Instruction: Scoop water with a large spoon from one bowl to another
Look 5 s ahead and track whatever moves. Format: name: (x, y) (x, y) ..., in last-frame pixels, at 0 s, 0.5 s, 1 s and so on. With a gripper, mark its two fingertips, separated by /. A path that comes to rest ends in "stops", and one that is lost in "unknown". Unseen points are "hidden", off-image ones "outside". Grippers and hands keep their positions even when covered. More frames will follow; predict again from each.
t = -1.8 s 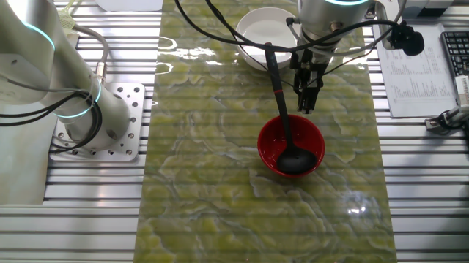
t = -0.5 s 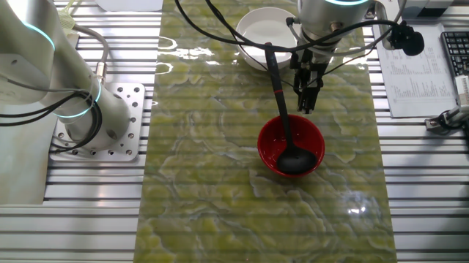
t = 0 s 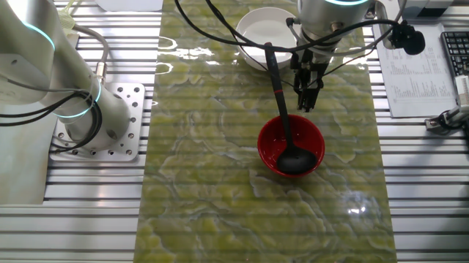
gripper: (297, 71)/(301, 108) (295, 83)/(301, 100) (297, 91)/(298, 92) (297, 92)/(297, 92) stops

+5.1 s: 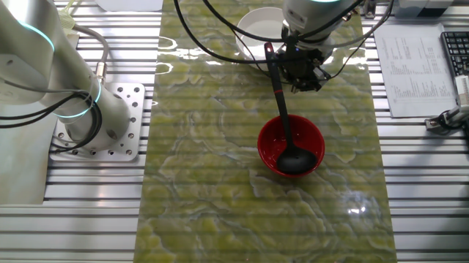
gripper: (294, 90)/(294, 90) (294, 88)/(294, 88) (292, 86)/(292, 86) (292, 84)/(292, 84) (292, 84)/(292, 84) (291, 83)/(291, 83) (292, 84)/(292, 84) (298, 78)/(298, 78) (297, 79)/(297, 79) (292, 82)/(299, 81) (291, 82)/(299, 81)

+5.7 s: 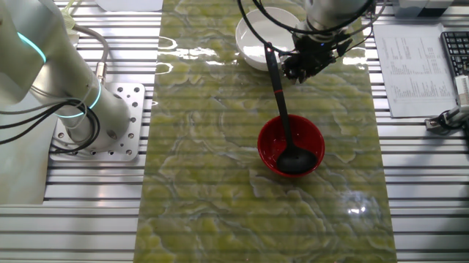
gripper: (295, 82)/(295, 82) (292, 82)/(297, 82) (290, 81)/(298, 80) (281, 76)/(288, 75) (275, 79)/(282, 78) (273, 81)/(286, 78) (271, 79)/(286, 76) (270, 79)/(285, 76) (269, 81)/(283, 78) (267, 83)/(282, 81) (267, 86)/(282, 84)

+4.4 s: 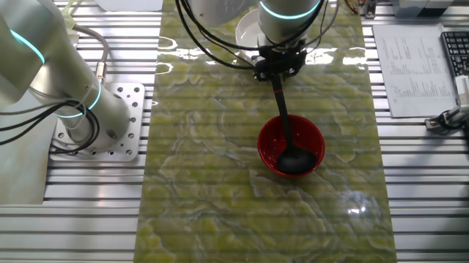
black ladle with red stripe: (287, 124) (287, 124) (287, 124) (285, 124) (286, 123) (286, 121) (287, 120) (283, 113) (283, 108) (284, 104) (284, 101)
gripper: (267, 83)/(281, 81) (267, 85)/(282, 83) (268, 87)/(282, 85) (270, 88)/(280, 86) (271, 87)/(278, 86) (271, 84)/(279, 83) (273, 82)/(280, 80) (271, 73)/(279, 72) (272, 66)/(280, 65) (274, 62)/(282, 61) (274, 61)/(282, 60)

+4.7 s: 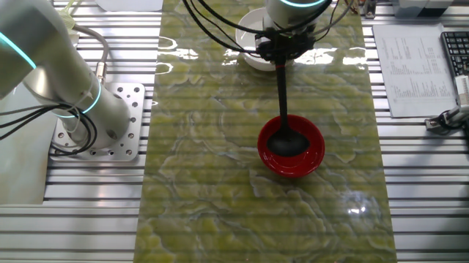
black ladle with red stripe: (284, 103) (284, 100) (285, 95) (284, 91) (282, 86) (281, 81) (279, 76) (284, 74) (292, 75) (291, 65) (285, 50)
gripper: (275, 62)/(283, 61) (275, 59)/(283, 59) (276, 56)/(284, 56) (278, 50)/(286, 50) (279, 48)/(287, 48) (282, 41)/(290, 43) (284, 34)/(292, 36) (284, 35)/(292, 37) (285, 37)/(293, 36) (281, 29)/(289, 28) (274, 10)/(282, 10)

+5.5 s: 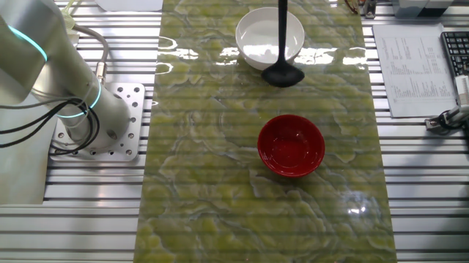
black ladle with red stripe: (283, 35) (288, 33) (291, 33) (286, 29) (282, 17) (275, 10) (273, 8) (272, 7) (278, 7) (273, 5) (268, 3)

